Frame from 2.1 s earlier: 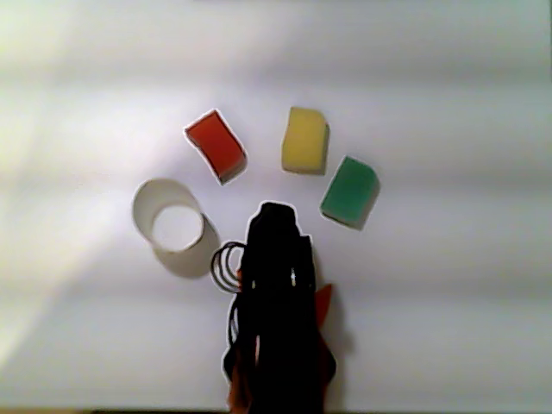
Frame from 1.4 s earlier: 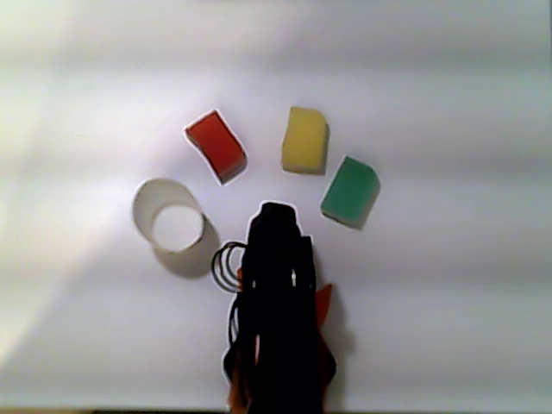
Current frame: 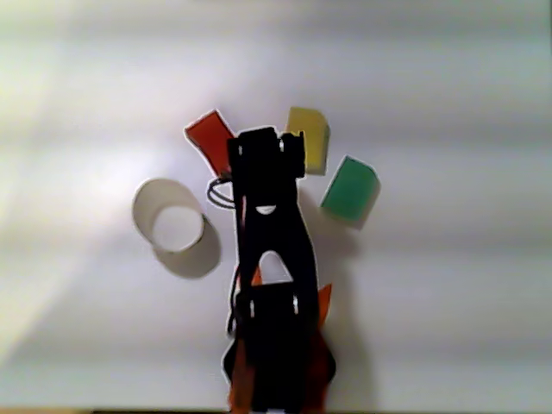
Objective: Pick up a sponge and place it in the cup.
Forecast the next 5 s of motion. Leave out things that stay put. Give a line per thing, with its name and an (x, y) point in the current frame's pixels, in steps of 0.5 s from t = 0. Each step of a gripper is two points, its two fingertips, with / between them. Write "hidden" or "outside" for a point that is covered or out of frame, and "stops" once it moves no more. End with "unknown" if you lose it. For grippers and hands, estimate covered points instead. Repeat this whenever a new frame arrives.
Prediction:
black robot gripper: (260, 173)/(270, 172) (228, 142)/(238, 140) (207, 136)/(256, 141) (196, 152)/(271, 149) (192, 169)/(268, 149) (197, 172)/(272, 155) (203, 166)/(273, 155) (204, 163)/(255, 157) (203, 156)/(224, 150) (195, 158)/(214, 152) (180, 179)/(199, 171)

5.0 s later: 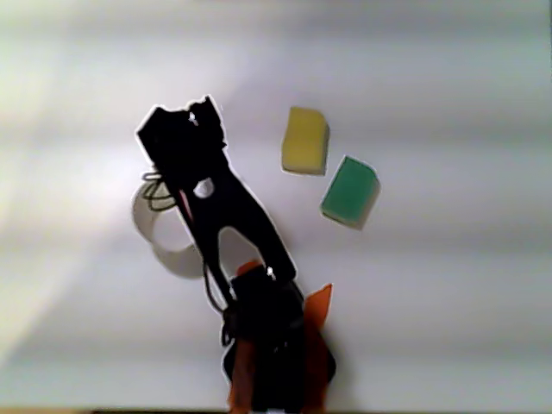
red sponge: hidden (165, 210) (163, 218) (167, 219) (172, 220) stops
black robot gripper: (180, 179)/(199, 171) (162, 215)/(179, 204) (161, 203)/(178, 192) (169, 169)/(186, 160) (176, 136)/(194, 129) (234, 150)/(246, 146) (281, 166)/(288, 166) (282, 193)/(291, 193) (281, 204)/(291, 205) (279, 206)/(288, 206) (276, 207)/(286, 207)

